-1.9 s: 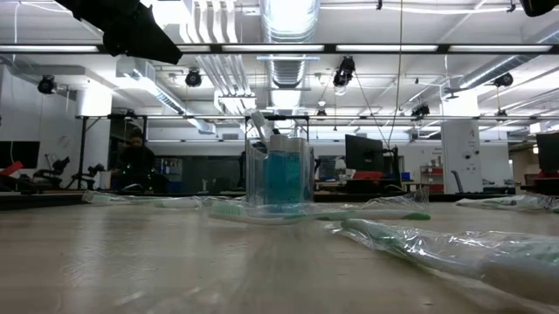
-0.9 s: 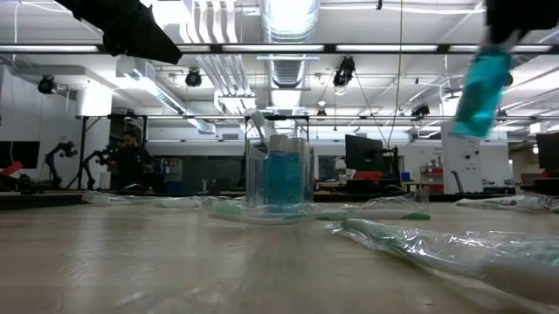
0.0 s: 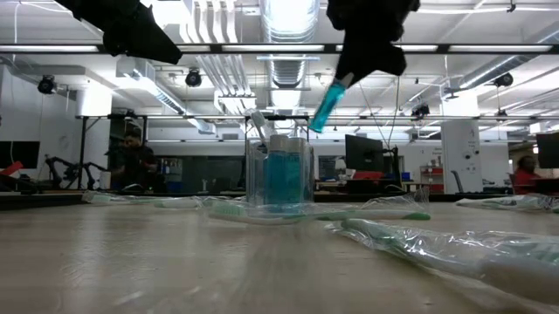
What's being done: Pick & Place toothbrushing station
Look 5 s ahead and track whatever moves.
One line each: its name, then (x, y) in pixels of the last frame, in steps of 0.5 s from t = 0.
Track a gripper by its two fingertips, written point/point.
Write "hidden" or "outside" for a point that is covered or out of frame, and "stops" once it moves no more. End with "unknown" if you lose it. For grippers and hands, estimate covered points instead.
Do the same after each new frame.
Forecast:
blue mouthwash bottle: (331, 103) (315, 106) (321, 117) (316, 116) (317, 120) (318, 122) (316, 121) (314, 121) (313, 121) (327, 122) (323, 121)
robot's right gripper: (338, 77)/(343, 85) (324, 82)/(329, 90) (329, 92)/(335, 100) (327, 93)/(332, 101) (326, 98)/(331, 107) (324, 95)/(330, 104) (326, 88)/(332, 97) (324, 101)/(330, 109) (325, 103)/(331, 111) (341, 101)/(346, 108) (338, 100)/(343, 108)

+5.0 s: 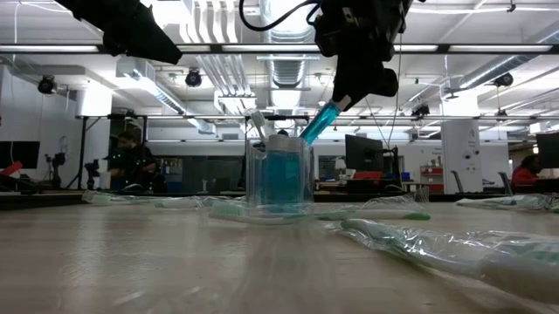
blue mouthwash bottle: (323, 121) (323, 121) (321, 119) (318, 115) (316, 113) (316, 113) (316, 113) (314, 112) (319, 110) (335, 106) (342, 105)
clear plastic holder: (279, 176) (279, 176) (279, 176) (279, 176) (279, 176) (279, 176) (279, 176) (279, 176) (279, 176) (292, 176) (306, 175)
blue mouthwash bottle: (278, 174) (278, 174) (278, 174) (278, 174) (278, 174) (278, 174) (278, 174) (278, 174) (278, 174) (286, 174) (295, 174)
blue mouthwash bottle: (293, 175) (293, 175) (293, 175) (293, 175) (293, 175) (293, 175) (293, 175) (293, 175) (293, 175) (303, 175) (315, 175)
robot's left gripper: (176, 58)/(180, 53) (175, 58)/(180, 53) (176, 58)/(180, 53) (176, 58)/(180, 53) (175, 58)/(180, 53) (175, 58)/(180, 53) (180, 62)/(180, 57) (191, 121)/(191, 120) (236, 146)/(238, 144) (262, 154)/(264, 151) (263, 160)/(267, 158)
robot's right gripper: (338, 100)/(343, 108) (337, 100)/(343, 108) (337, 98)/(342, 106) (333, 94)/(337, 101) (332, 93)/(337, 100) (332, 93)/(337, 100) (332, 93)/(336, 100) (330, 91)/(334, 98) (337, 92)/(340, 99) (351, 80)/(354, 87) (357, 83)/(360, 90)

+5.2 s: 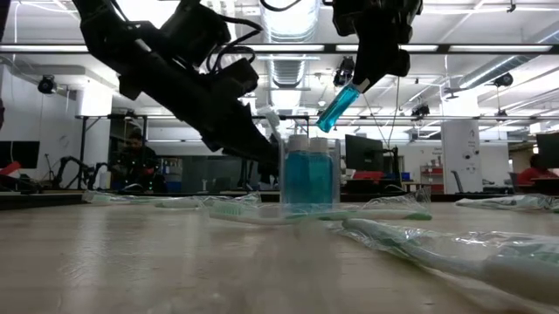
blue mouthwash bottle: (341, 106) (345, 106) (353, 113) (355, 123) (355, 121) (355, 120) (351, 118) (349, 120) (356, 138) (344, 146) (338, 142)
clear plastic holder: (310, 175) (329, 175) (335, 175) (335, 175) (335, 175) (335, 175) (335, 175) (335, 175) (335, 175) (330, 175) (322, 175)
blue mouthwash bottle: (298, 174) (309, 173) (314, 172) (314, 172) (314, 172) (312, 172) (312, 172) (312, 172) (312, 172) (308, 171) (300, 171)
blue mouthwash bottle: (320, 175) (331, 175) (335, 174) (335, 174) (335, 174) (333, 174) (335, 174) (336, 174) (339, 174) (336, 174) (327, 174)
plastic-wrapped toothbrush: (290, 156) (300, 156) (303, 155) (303, 155) (303, 155) (303, 155) (303, 155) (303, 155) (302, 155) (294, 155) (288, 155)
robot's left gripper: (273, 157)/(276, 155) (288, 158)/(292, 154) (283, 134)/(286, 129) (265, 70)/(266, 64) (252, 43)/(253, 37) (250, 48)/(251, 42) (247, 56)/(248, 50) stops
robot's right gripper: (357, 83)/(360, 90) (360, 85)/(363, 91) (366, 90)/(369, 96) (366, 104)/(369, 109) (367, 102)/(370, 108) (373, 98)/(375, 105) (361, 94)/(364, 102) (368, 100)/(370, 107) (372, 121)/(374, 127) (357, 123)/(360, 130) (354, 118)/(358, 127)

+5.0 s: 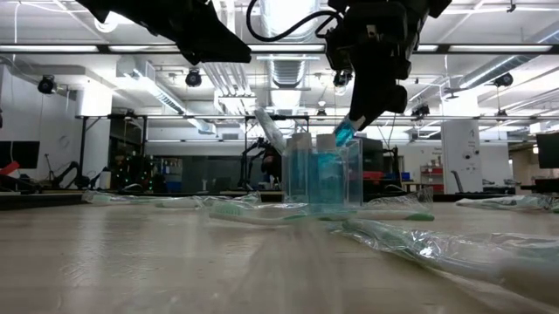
blue mouthwash bottle: (338, 142) (316, 171) stops
robot's left gripper: (247, 57)/(247, 51) (246, 57)/(247, 51) (233, 25)/(234, 16) outside outside outside outside outside (189, 24)/(191, 15) (202, 76)/(207, 72) (205, 101)/(209, 95)
robot's right gripper: (354, 118)/(358, 127) (352, 114)/(357, 127) (342, 61)/(344, 75) outside/(346, 12) (352, 15)/(353, 31) outside/(348, 12) outside/(348, 11) outside/(348, 11) outside/(348, 11) outside/(343, 6) outside/(342, 7)

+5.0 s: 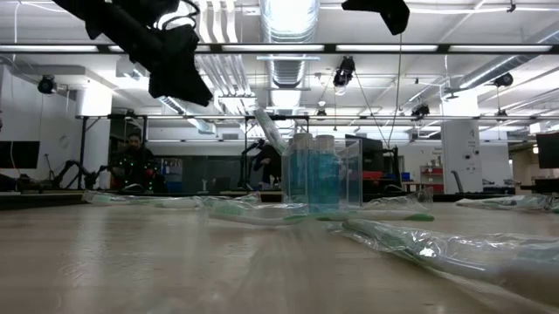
robot's left gripper: (205, 101)/(209, 95) (206, 116)/(211, 110) (219, 116)/(223, 111) (213, 129)/(218, 125) (212, 131)/(216, 127) (219, 132)/(222, 127) (236, 149)/(241, 142) (239, 144)/(245, 136) (248, 152)/(253, 145) (243, 183)/(250, 177) (247, 192)/(253, 188)

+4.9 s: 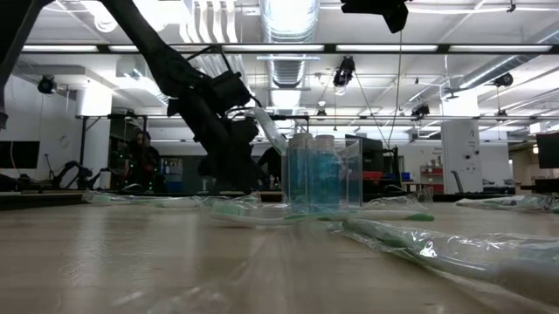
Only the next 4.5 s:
plastic-wrapped toothbrush: (204, 202) (204, 202) (203, 201) (204, 167) (222, 101) (222, 76) (223, 61) (262, 66) (294, 81) (306, 101)
robot's left gripper: (247, 188)/(254, 184) (246, 202)/(252, 199) (245, 203)/(246, 203) (250, 169)/(251, 168) (256, 77)/(257, 76) (232, 30)/(232, 28) (232, 12)/(231, 10) (269, 14)/(268, 11) (309, 32)/(309, 30) (319, 58)/(319, 56)

